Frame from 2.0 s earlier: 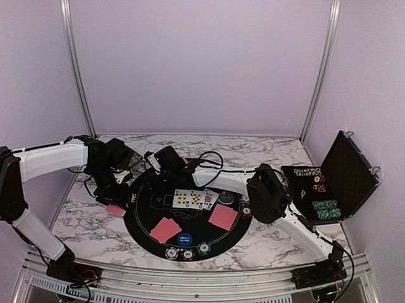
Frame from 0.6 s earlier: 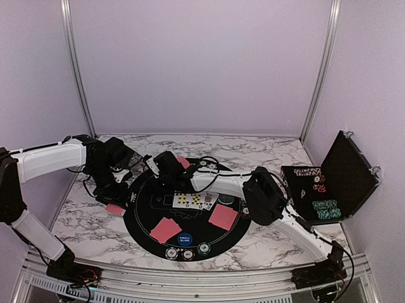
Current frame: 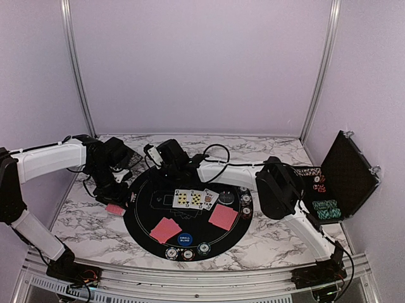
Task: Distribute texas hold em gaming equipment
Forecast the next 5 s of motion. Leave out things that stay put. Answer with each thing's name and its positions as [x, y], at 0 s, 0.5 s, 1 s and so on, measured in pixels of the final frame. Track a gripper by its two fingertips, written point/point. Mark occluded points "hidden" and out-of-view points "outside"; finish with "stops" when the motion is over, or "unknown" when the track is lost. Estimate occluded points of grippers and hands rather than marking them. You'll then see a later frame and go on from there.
black and red triangular all-in marker: [157, 181] [171, 184] [185, 202] [194, 216] [200, 223] [202, 226] [203, 227] [202, 227] [201, 227] [201, 230] [201, 232]
right gripper: [151, 182]/[158, 177] [165, 185]/[171, 179] [178, 202]/[183, 197] [188, 218]/[194, 213] [195, 227]/[201, 222] [198, 230]/[203, 225] [199, 231]/[205, 227] [199, 231]/[206, 226] [199, 231]/[206, 226] [198, 234]/[207, 230] [197, 237]/[207, 233]

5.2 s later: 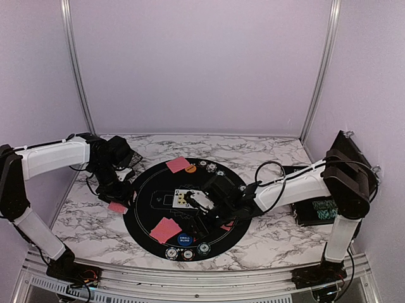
red-backed card deck: [120, 204] [128, 203] [137, 202] [142, 201] stops
left gripper: [109, 202]/[129, 208] [117, 200]/[136, 207] [125, 199]/[144, 208] [130, 198]/[149, 208] stops
right gripper: [197, 239]/[208, 235] [189, 223]/[197, 218] [178, 204]/[181, 197] [167, 191]/[167, 183] [157, 193]/[157, 184] [150, 197]/[148, 189] [147, 198]/[147, 191] [148, 197]/[147, 191] [151, 195]/[151, 189] [155, 191]/[155, 185] [161, 191]/[160, 183]

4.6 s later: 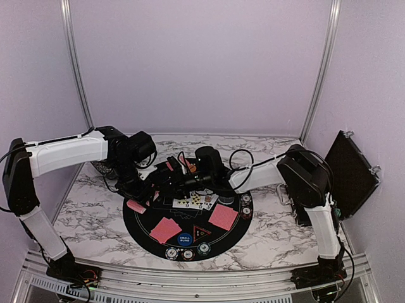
red-backed card deck: [142, 201] [142, 201] [142, 201] [142, 201] [142, 201] [142, 201] [142, 201] [140, 202] [135, 201] stops
red-backed playing card: [147, 196] [150, 193] [150, 193] [150, 193] [149, 193] [149, 192] [150, 191] [154, 188] [163, 186] [164, 183] [166, 189]
left gripper: [130, 198]/[148, 208] [130, 198]/[147, 208] [130, 198]/[147, 208] [130, 198]/[147, 208] [130, 198]/[147, 208] [130, 198]/[147, 208] [129, 198]/[147, 208] [127, 199]/[146, 208] [123, 199]/[141, 208] stops
right gripper: [156, 191]/[155, 185] [162, 191]/[161, 182] [162, 192]/[161, 183] [161, 192]/[160, 184] [160, 192]/[159, 185] [159, 191]/[158, 186] [160, 189]/[160, 186] [165, 185]/[164, 184] [174, 182]/[173, 180] [176, 177]/[175, 175] [176, 182]/[175, 180]

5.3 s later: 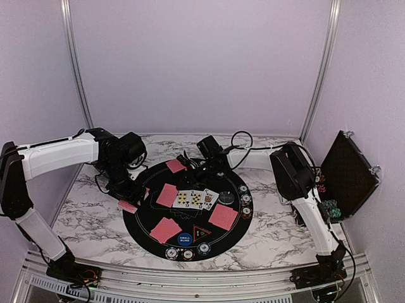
right gripper: [177, 188]/[176, 186] [175, 191]/[173, 187] [175, 182]/[173, 175] [169, 180]/[168, 173] [158, 184]/[157, 176] [152, 187]/[151, 179] [146, 190]/[145, 183] [145, 191]/[144, 184] [147, 189]/[146, 183] [151, 188]/[150, 182] [154, 187]/[153, 180]

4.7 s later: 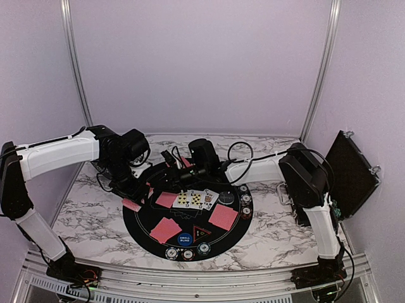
red-backed playing card: [143, 192] [144, 191] [144, 190] [146, 189] [146, 189] [146, 189] [146, 188] [148, 186] [150, 184] [155, 181] [160, 175]
right gripper: [154, 187]/[153, 181] [155, 187]/[153, 180] [156, 187]/[154, 179] [158, 184]/[156, 177] [157, 184]/[156, 178] [156, 183]/[155, 179] [155, 182]/[155, 179] [158, 180]/[157, 178] [160, 179]/[160, 177] [166, 176]/[165, 174] [172, 170]/[171, 168]

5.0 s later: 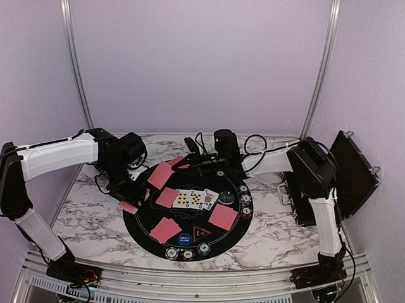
red-backed card deck: [134, 201] [133, 200] [133, 200] [133, 200] [133, 200] [133, 198] [136, 190] [139, 183] stops
red-backed playing card: [161, 175] [159, 177] [155, 189] [154, 195] stops
left gripper: [121, 199]/[139, 208] [120, 199]/[139, 207] [120, 199]/[139, 207] [120, 199]/[139, 207] [120, 198]/[139, 207] [121, 196]/[139, 204] [125, 188]/[144, 193] [129, 180]/[148, 184] [130, 178]/[149, 181] stops
right gripper: [172, 169]/[171, 167] [170, 171]/[169, 169] [164, 183]/[164, 181] [163, 190]/[162, 187] [165, 189]/[164, 185] [171, 185]/[169, 179] [189, 167]/[188, 163] [205, 151]/[204, 149] [209, 151]/[209, 149] stops

